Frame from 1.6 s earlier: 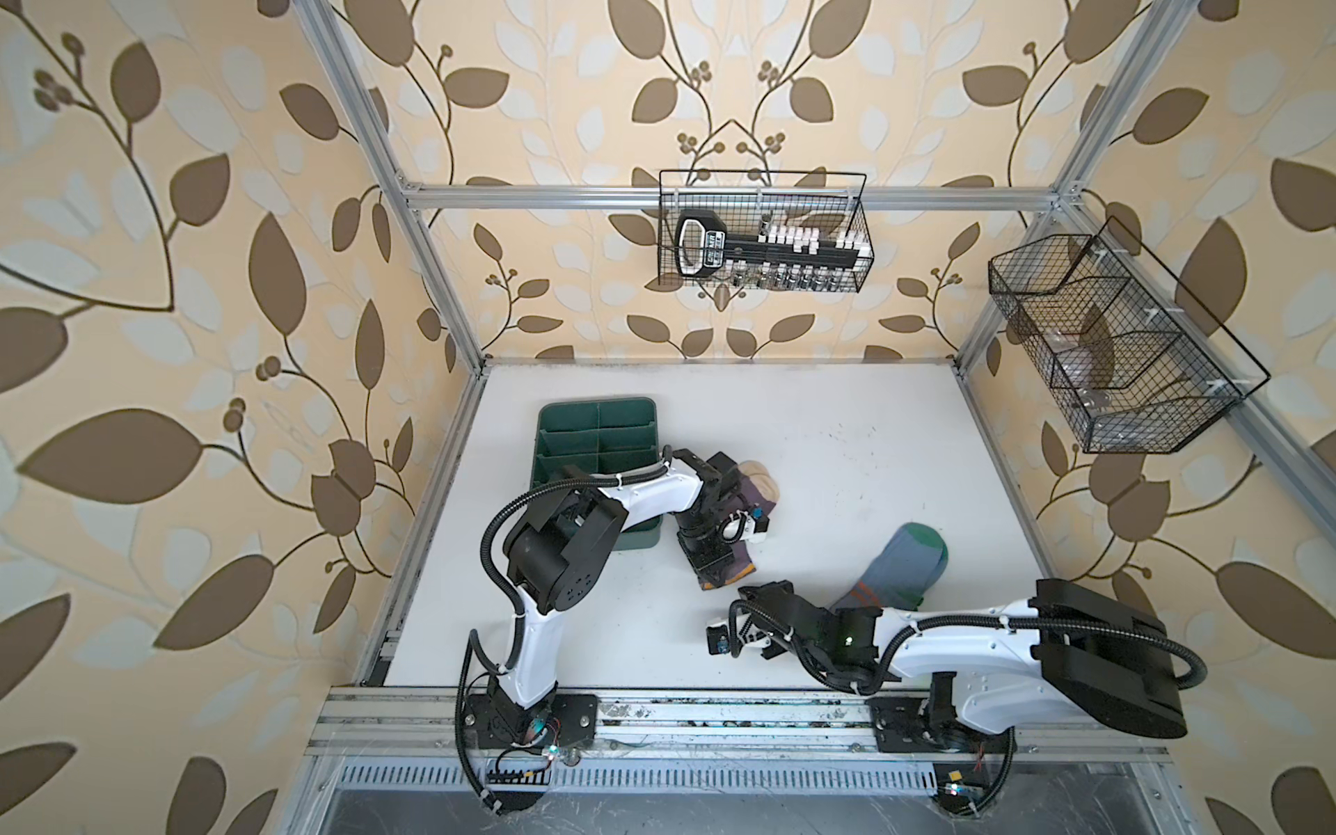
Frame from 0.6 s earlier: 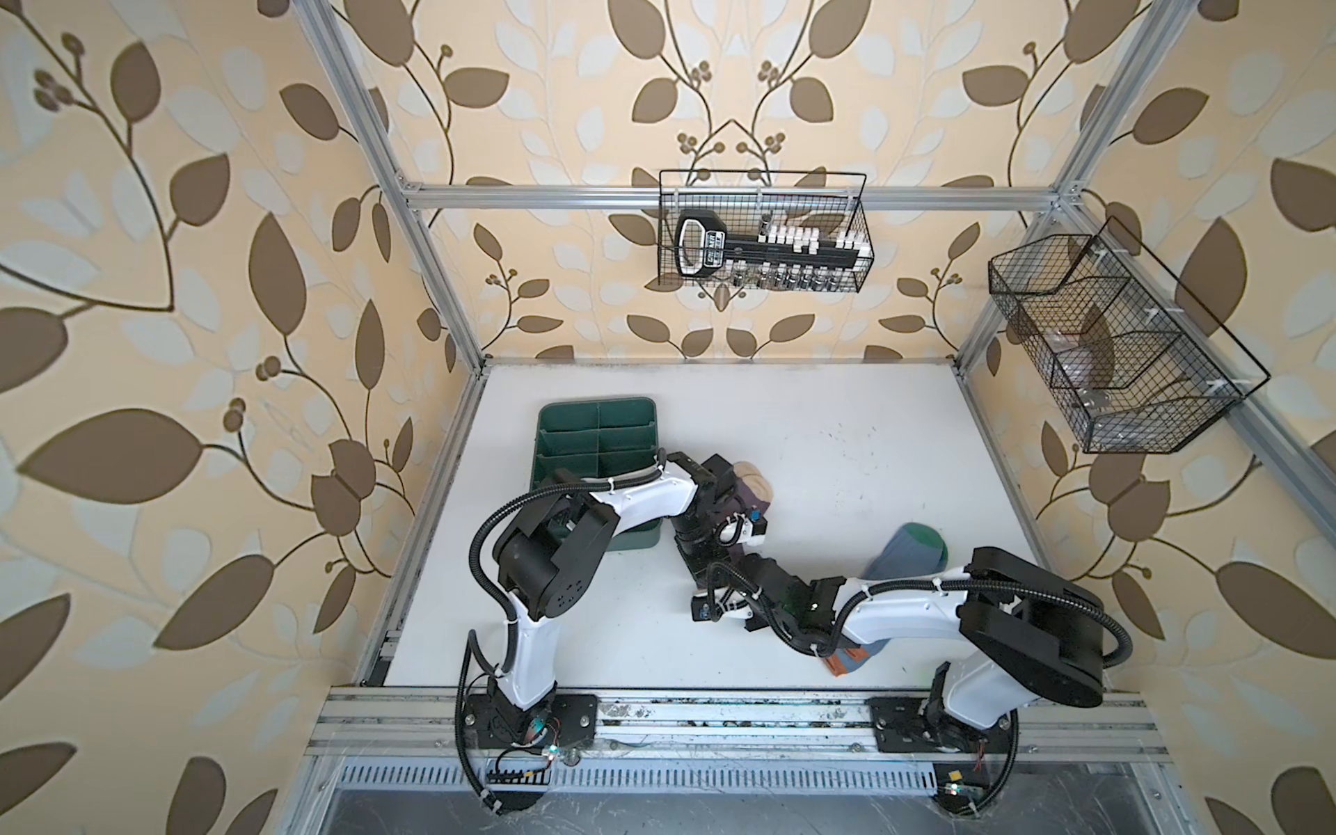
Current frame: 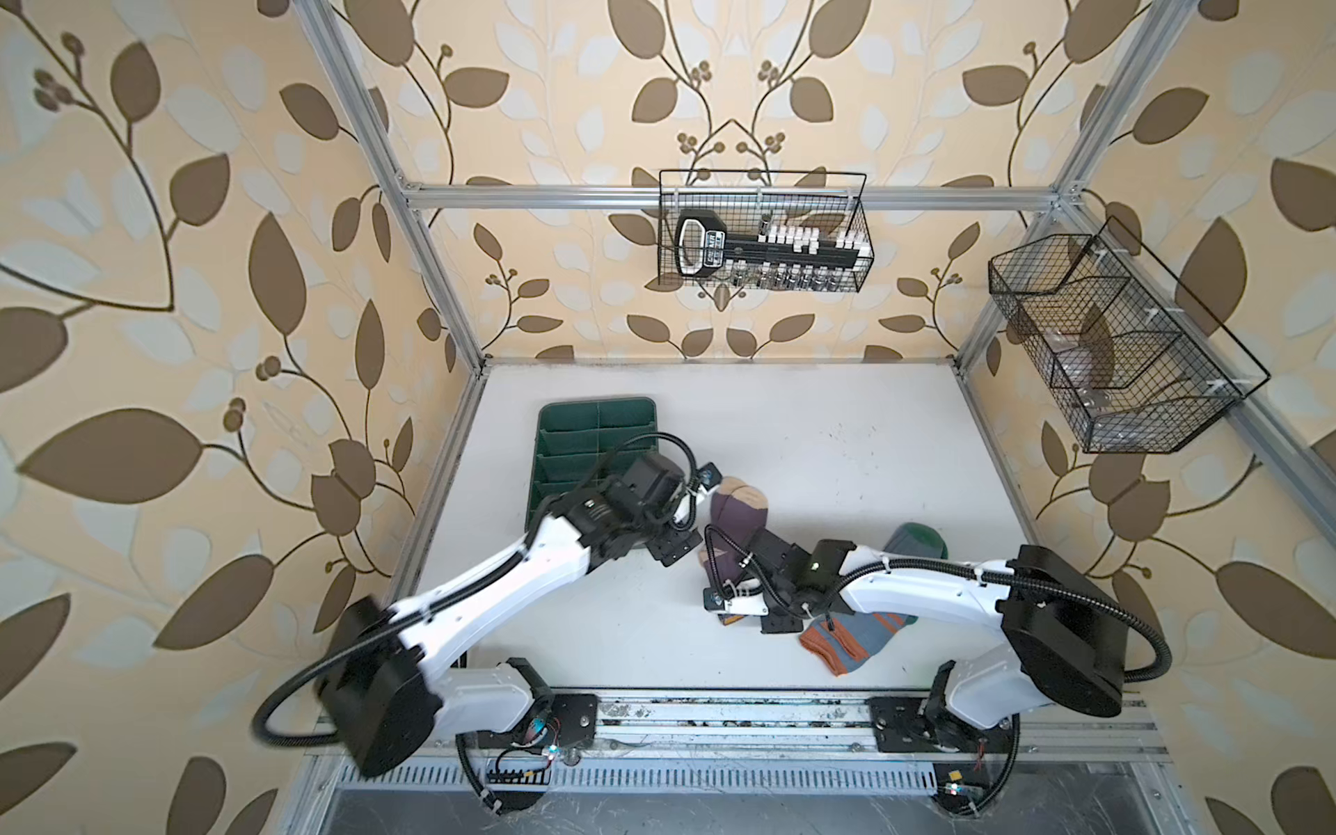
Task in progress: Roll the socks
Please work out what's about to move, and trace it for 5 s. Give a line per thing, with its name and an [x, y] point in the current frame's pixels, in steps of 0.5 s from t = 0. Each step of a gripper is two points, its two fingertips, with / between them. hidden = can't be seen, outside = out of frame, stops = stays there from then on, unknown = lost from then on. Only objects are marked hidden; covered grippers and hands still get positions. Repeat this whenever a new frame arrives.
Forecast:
robot's left gripper: [664, 495]/[692, 535] [632, 504]/[657, 542] [727, 600]/[726, 640] [738, 605]/[738, 607] [740, 616]/[740, 619] [738, 612]/[739, 614] [738, 609]/[739, 611] [735, 608]/[736, 610] [718, 562]/[726, 575] [632, 459]/[657, 497] [719, 591]/[712, 633]
robot's right gripper: [756, 608]/[756, 606] [755, 611]/[755, 610] [753, 607]/[753, 606] [754, 605]/[754, 600] [824, 468]/[838, 458] [813, 486]/[829, 471] [774, 609]/[769, 588] [753, 606]/[751, 595] [748, 610]/[748, 608] [762, 616]/[762, 613] [758, 614]/[758, 612]

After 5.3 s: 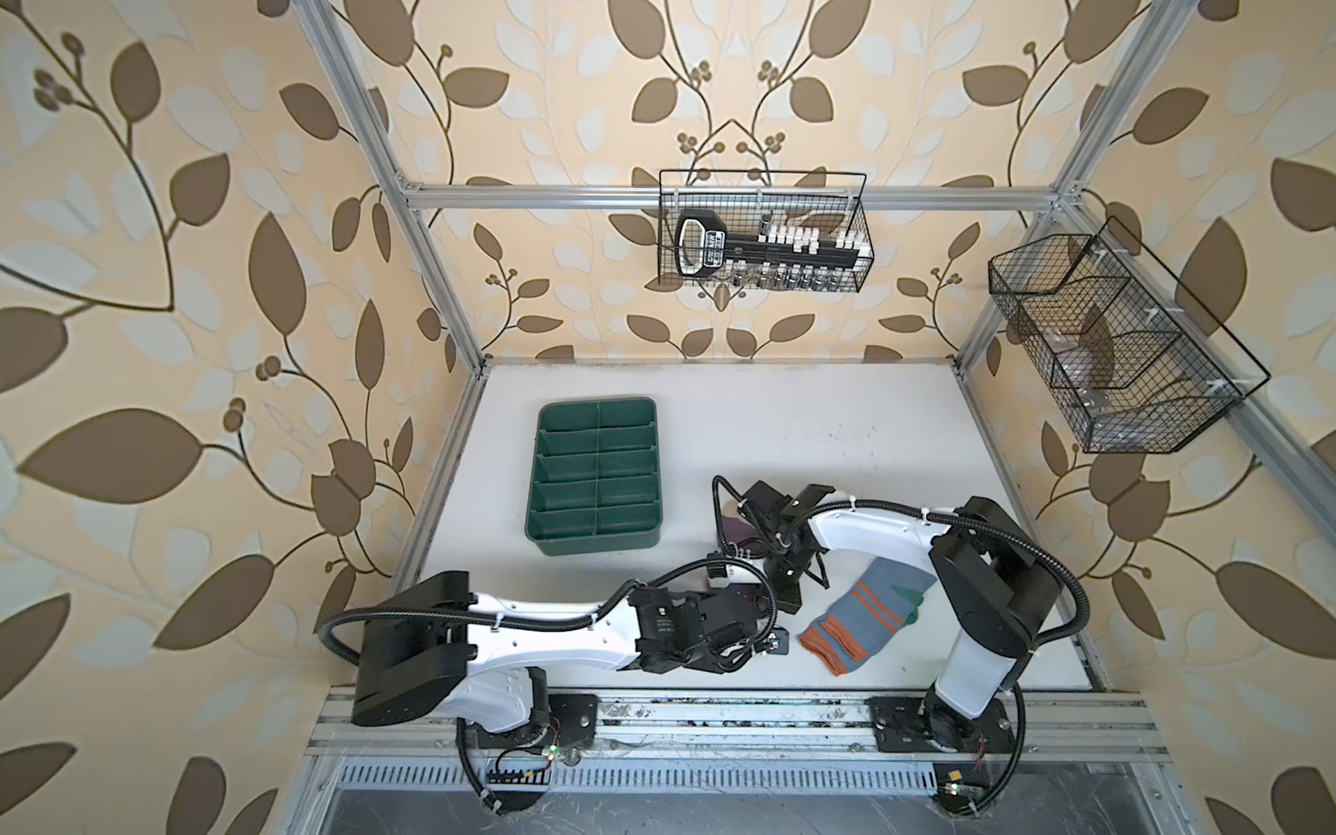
robot's left gripper: [727, 606]/[725, 640] [734, 616]/[734, 618] [721, 612]/[721, 615] [728, 612]/[728, 615] [727, 611]/[727, 613] [726, 612]/[726, 614] [724, 574]/[728, 586] [634, 460]/[662, 495] [695, 554]/[700, 599] [737, 605]/[737, 638] [730, 609]/[730, 616]
robot's right gripper: [758, 614]/[758, 612] [759, 613]/[759, 610] [800, 506]/[806, 497] [788, 523]/[805, 499] [764, 622]/[758, 601] [743, 607]/[739, 593] [746, 611]/[745, 608] [757, 624]/[756, 621] stops

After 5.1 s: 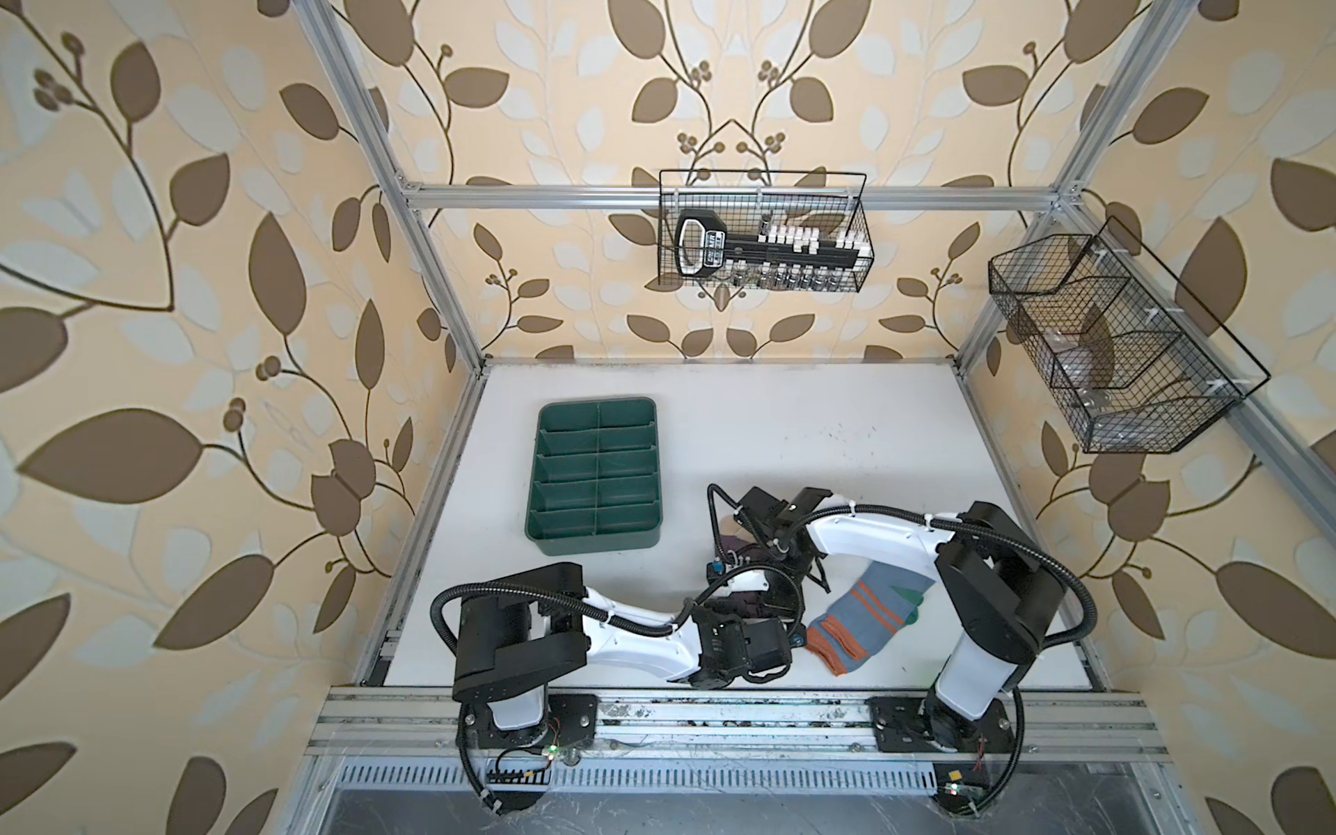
robot's left gripper: [733, 610]/[733, 615] [740, 621]/[741, 627] [740, 619]/[742, 624] [736, 620]/[737, 624] [733, 619]/[735, 622] [725, 610]/[728, 618] [684, 517]/[696, 540] [655, 516]/[668, 559] [726, 609]/[723, 650] [724, 603]/[729, 638] [727, 611]/[728, 621]
robot's right gripper: [763, 619]/[763, 616] [794, 504]/[801, 489] [830, 511]/[840, 495] [783, 644]/[776, 616] [757, 620]/[754, 597] [745, 609]/[744, 603] [763, 634]/[761, 627] [746, 628]/[744, 621] stops

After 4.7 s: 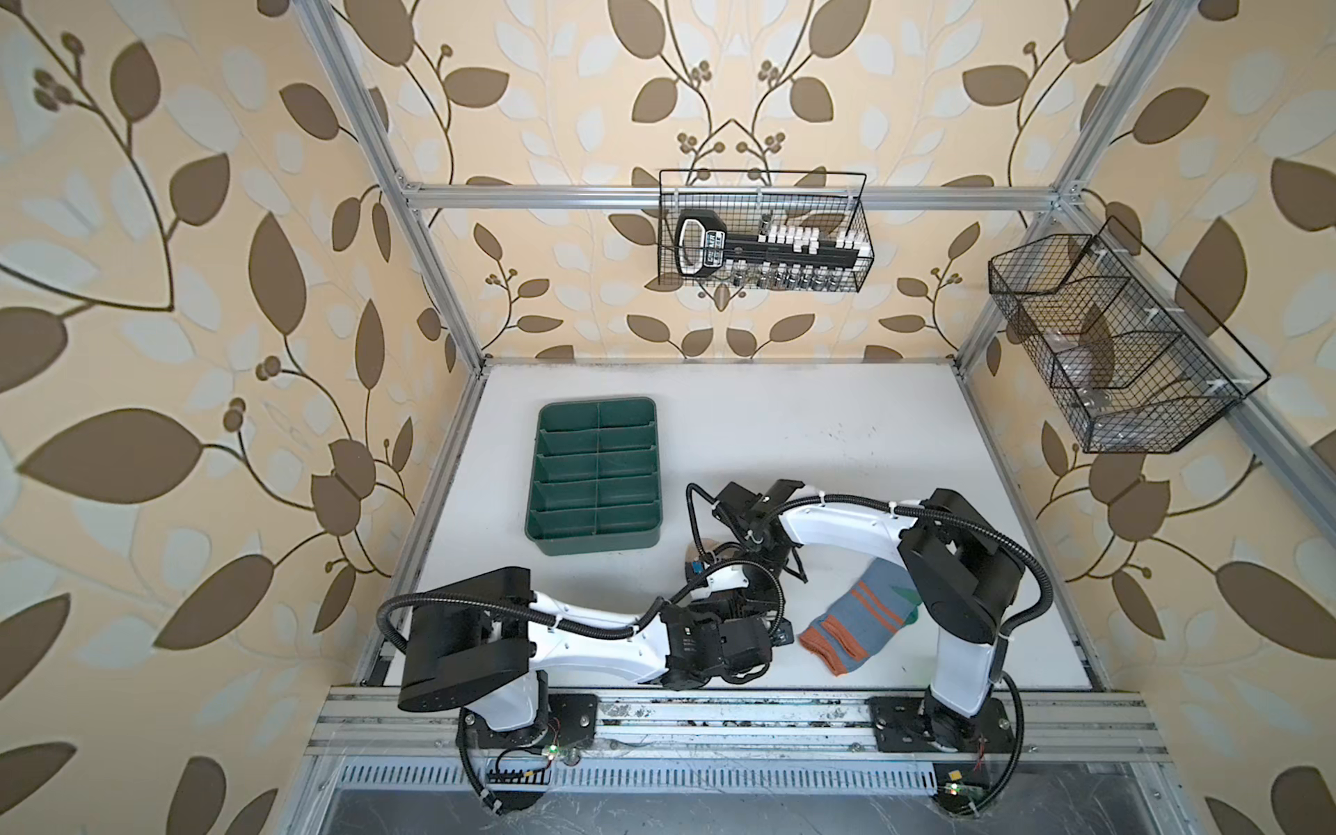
purple and beige socks: [735, 593] [747, 591] [758, 590] [770, 589] [769, 585] [764, 579] [758, 578] [751, 582] [746, 587] [744, 593] [741, 598]
robot's left gripper: [723, 603]/[728, 637] [739, 610]/[739, 616] [762, 611]/[762, 617] [760, 611]/[760, 617] [760, 607]/[761, 611] [756, 600]/[758, 604] [756, 599]/[758, 603] [747, 590]/[752, 603] [700, 509]/[713, 535] [609, 460]/[655, 525] [722, 589]/[710, 650]
robot's right gripper: [742, 622]/[741, 615] [758, 616]/[756, 601] [821, 484]/[836, 467] [841, 473]/[857, 461] [796, 625]/[793, 599] [773, 613]/[769, 591] [771, 602]/[770, 579] [766, 595]/[766, 592] [766, 611]/[766, 607] [754, 618]/[753, 614] [749, 615]/[748, 612]

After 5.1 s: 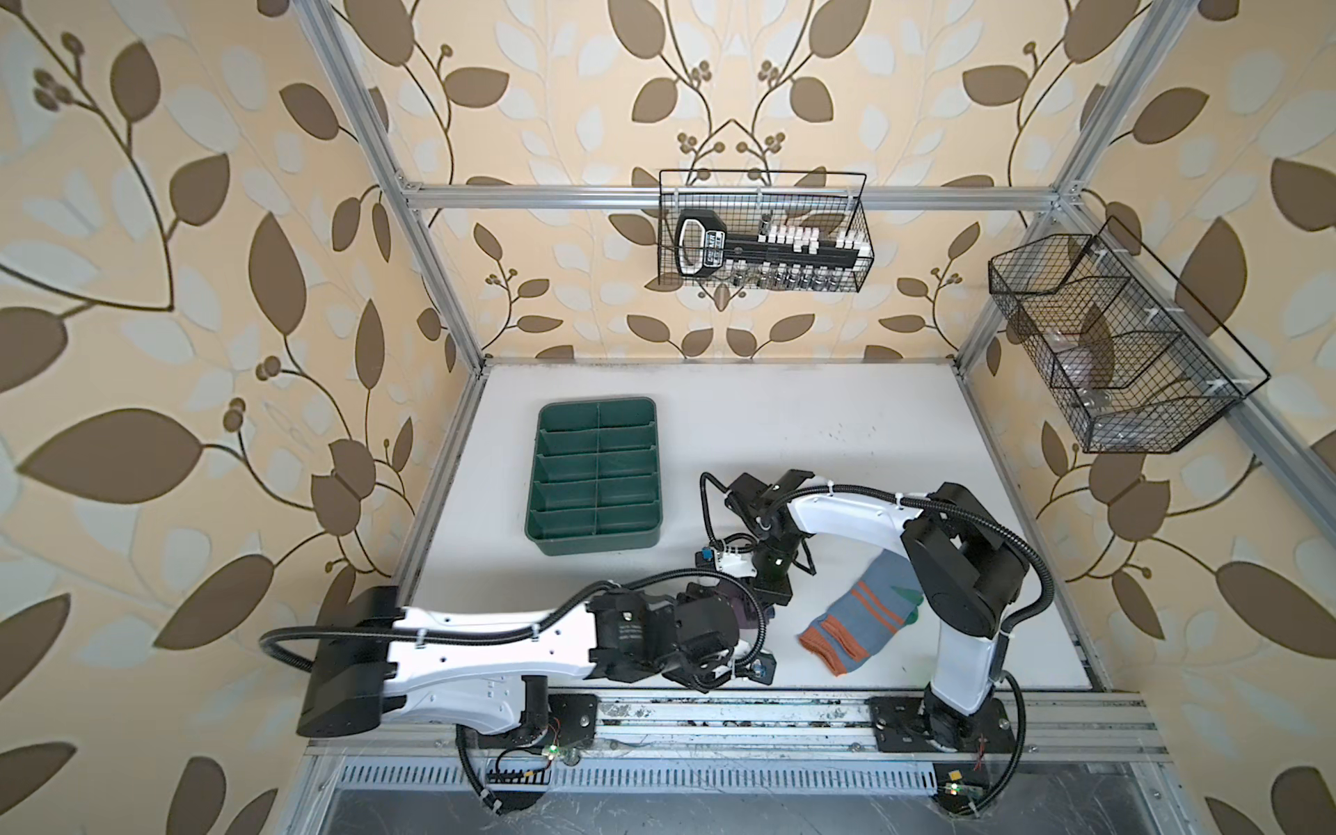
robot's left gripper: [724, 601]/[710, 656] [729, 596]/[727, 620] [730, 611]/[730, 619] [721, 600]/[722, 607] [724, 601]/[727, 607] [724, 600]/[727, 605] [724, 600]/[727, 605] [711, 586]/[722, 604] [679, 528]/[697, 545] [689, 558]/[709, 570] [705, 574]/[706, 575]
robot's right gripper: [749, 615]/[748, 612] [749, 613]/[749, 610] [778, 583]/[777, 562] [869, 433]/[927, 415] [790, 528]/[821, 481] [767, 626]/[765, 583] [737, 607]/[735, 581] [735, 597]/[735, 591] [746, 604]/[745, 599] stops

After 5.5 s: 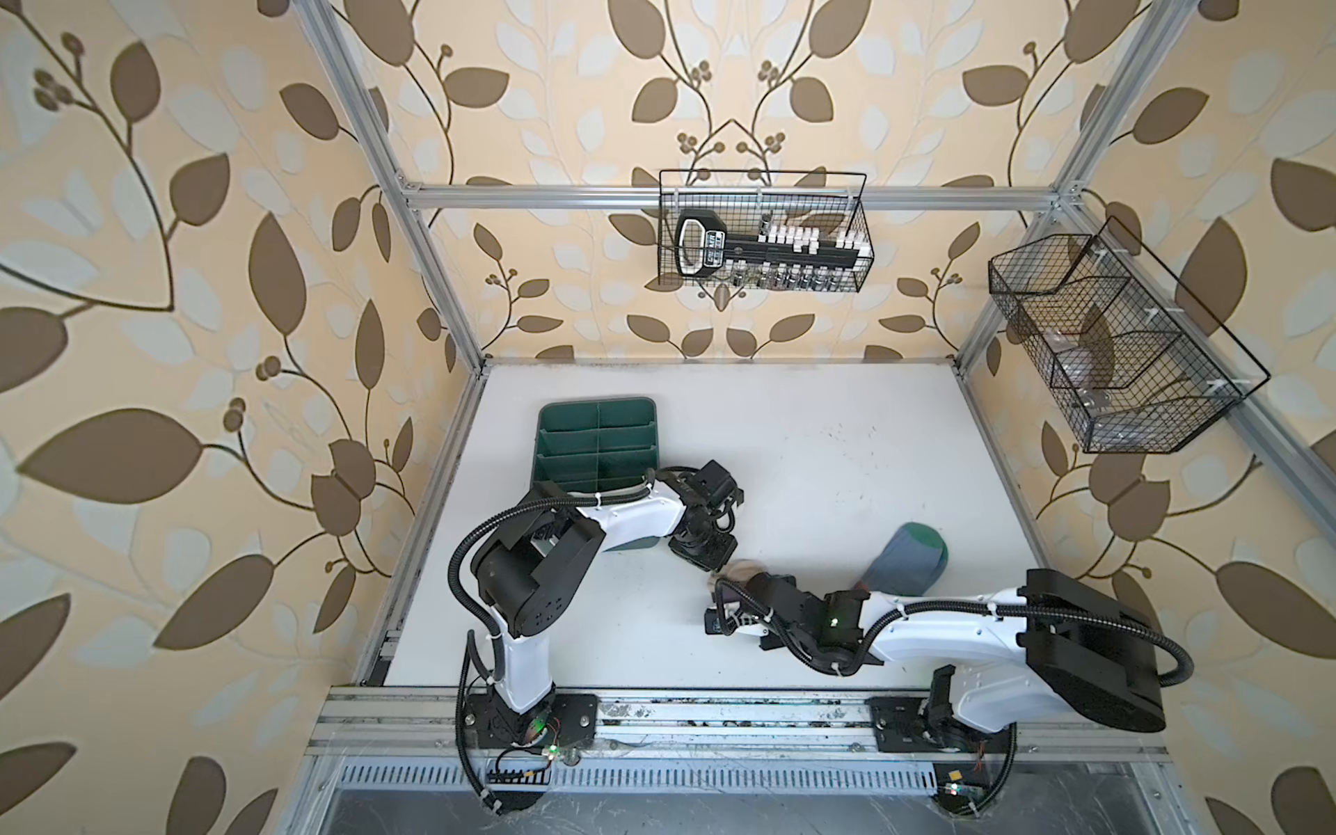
purple and beige socks: [739, 587] [743, 587] [747, 589] [749, 591] [747, 597] [739, 580] [732, 576] [729, 574] hidden hidden [751, 562]
robot's left gripper: [719, 567]/[719, 567] [738, 557]/[739, 557] [740, 557]/[741, 558] [706, 450]/[717, 458] [625, 389]/[678, 436] [724, 559]/[725, 616] [726, 583]/[724, 620] [731, 579]/[731, 585] [743, 579]/[743, 585] [739, 570]/[741, 576] [739, 566]/[742, 570]
robot's right gripper: [751, 599]/[751, 593] [750, 601]/[750, 595] [754, 614]/[754, 609] [756, 615]/[755, 609] [748, 611]/[748, 606] [741, 596]/[742, 591] [741, 592]/[742, 588] [745, 591]/[747, 578] [776, 532]/[791, 508] [852, 461]/[885, 449] [757, 587]/[763, 552]

